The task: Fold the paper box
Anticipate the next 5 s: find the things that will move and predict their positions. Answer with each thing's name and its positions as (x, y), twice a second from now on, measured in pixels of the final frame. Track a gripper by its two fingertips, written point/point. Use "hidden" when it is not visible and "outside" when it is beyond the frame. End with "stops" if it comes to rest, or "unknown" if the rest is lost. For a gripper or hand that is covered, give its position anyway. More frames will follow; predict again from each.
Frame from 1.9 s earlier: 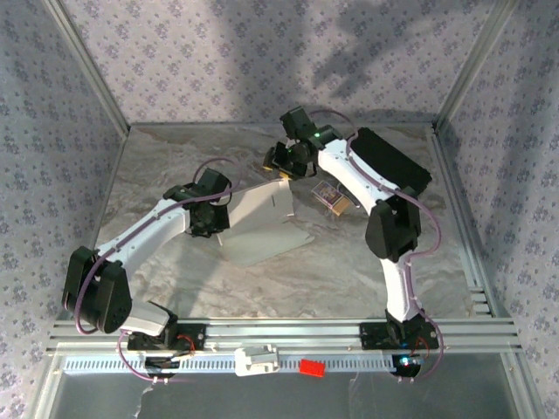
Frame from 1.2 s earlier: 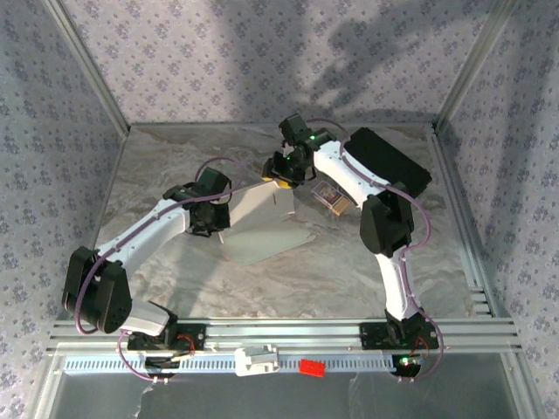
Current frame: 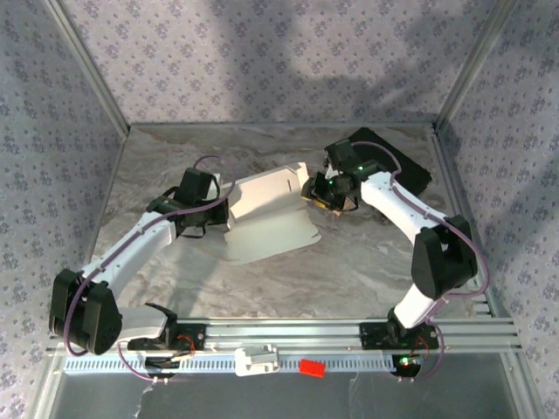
white paper box: (269, 213) (270, 214) (270, 214) (270, 214) (270, 207) (270, 196) (270, 186) (270, 183) stops
robot's left gripper: (225, 213)/(225, 213) (227, 213)/(227, 213) (227, 214)/(227, 214) (227, 213)/(227, 213) (226, 212)/(227, 212) (223, 201)/(224, 201) (235, 190)/(235, 190) (241, 181)/(242, 181) stops
robot's right gripper: (304, 196)/(316, 202) (299, 202)/(308, 206) (295, 200)/(302, 203) (289, 202)/(295, 204) (287, 203)/(294, 204) (324, 148)/(332, 153) (322, 142)/(327, 146) (312, 147)/(316, 150) (305, 147)/(310, 149) (305, 146)/(310, 149) (300, 149)/(307, 151)

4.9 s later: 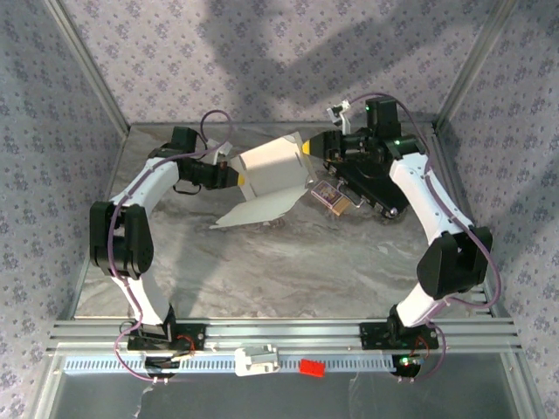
white paper box: (270, 180) (269, 180) (270, 183) (271, 186) (273, 190) (272, 208) (266, 223) (262, 229) stops
robot's left gripper: (242, 183)/(243, 183) (241, 183)/(241, 183) (241, 184)/(241, 184) (239, 186)/(239, 186) (241, 189)/(241, 189) (238, 211)/(239, 211) (233, 231)/(233, 231) (230, 233)/(231, 233) (228, 232)/(229, 232) (229, 231)/(229, 231) (230, 228)/(231, 228)
robot's right gripper: (302, 149)/(308, 151) (295, 151)/(303, 150) (292, 154)/(301, 153) (293, 160)/(301, 158) (301, 163)/(304, 162) (299, 185)/(302, 185) (291, 209)/(296, 208) (287, 216)/(293, 215) (285, 225)/(295, 224) (286, 234)/(296, 235) (291, 235)/(298, 236)

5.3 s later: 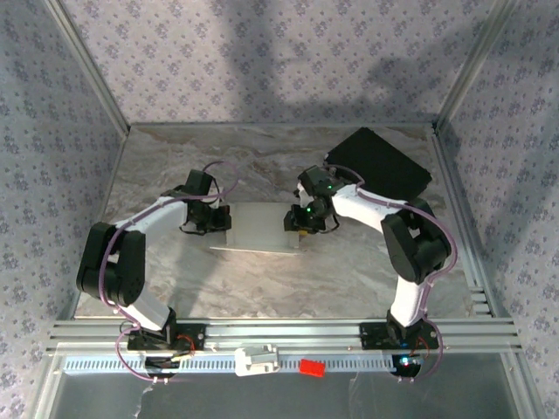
white paper box: (261, 228) (265, 222) (265, 218) (265, 216) (263, 215) (261, 215) (264, 220) (270, 230) (274, 234) stops
robot's right gripper: (287, 230)/(296, 232) (295, 214)/(305, 219) (319, 197)/(325, 203) (305, 207)/(310, 211) (299, 206)/(304, 209) (292, 208)/(298, 210) (291, 221)/(298, 220) (301, 222)/(301, 222) (300, 223)/(302, 222) (295, 216)/(302, 216) (292, 214)/(300, 214)

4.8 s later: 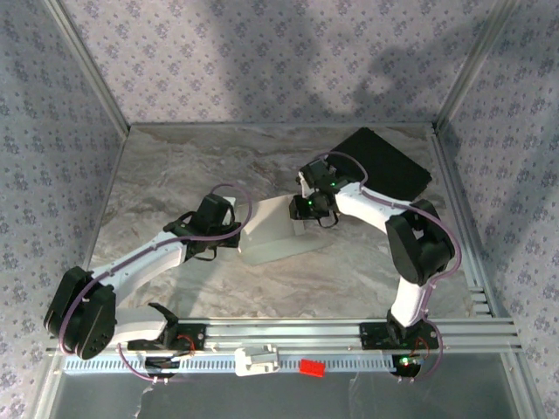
robot's right gripper: (293, 214)/(301, 214) (292, 216)/(299, 216) (296, 217)/(298, 217) (302, 214)/(303, 213) (302, 215)/(303, 214) (303, 218)/(311, 217) (305, 218)/(306, 218) (308, 219)/(309, 219) (307, 221)/(312, 221) (304, 221)/(314, 222) (302, 223)/(312, 224)

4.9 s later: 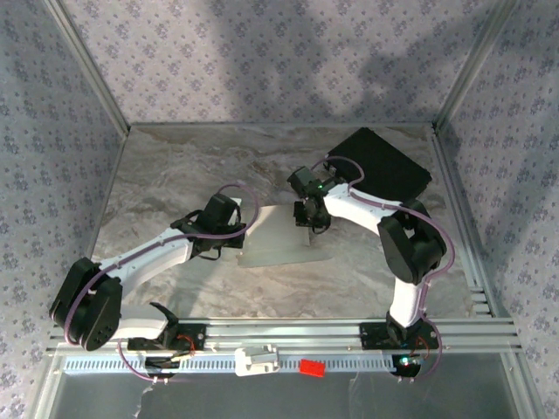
robot's left gripper: (240, 234)/(241, 234) (240, 235)/(240, 235) (240, 235)/(240, 235) (240, 234)/(241, 234) (240, 234)/(241, 234) (244, 232)/(245, 232) (243, 231)/(244, 231) (242, 233)/(245, 233) (241, 230)/(246, 230) (243, 231)/(250, 231) (246, 231)/(253, 231)
robot's right gripper: (303, 222)/(311, 223) (302, 218)/(315, 219) (304, 226)/(313, 227) (305, 228)/(306, 228) (308, 225)/(309, 225) (312, 229)/(313, 229) stops

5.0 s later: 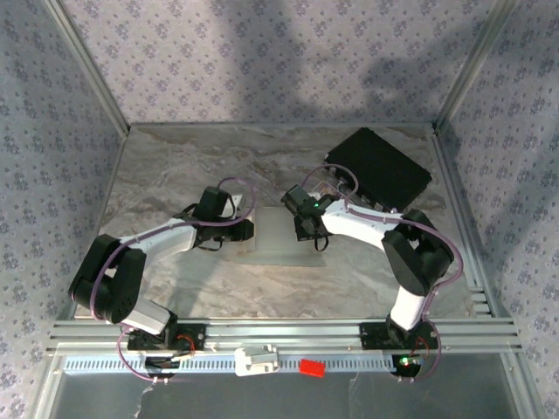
robot's left gripper: (246, 231)/(253, 231) (247, 229)/(254, 229) (243, 227)/(251, 227) (241, 227)/(253, 228) (241, 228)/(247, 229) (240, 223)/(251, 224) (231, 223)/(241, 223) (233, 220)/(241, 220) (235, 222)/(243, 222) (239, 225)/(247, 225) (240, 227)/(246, 227)

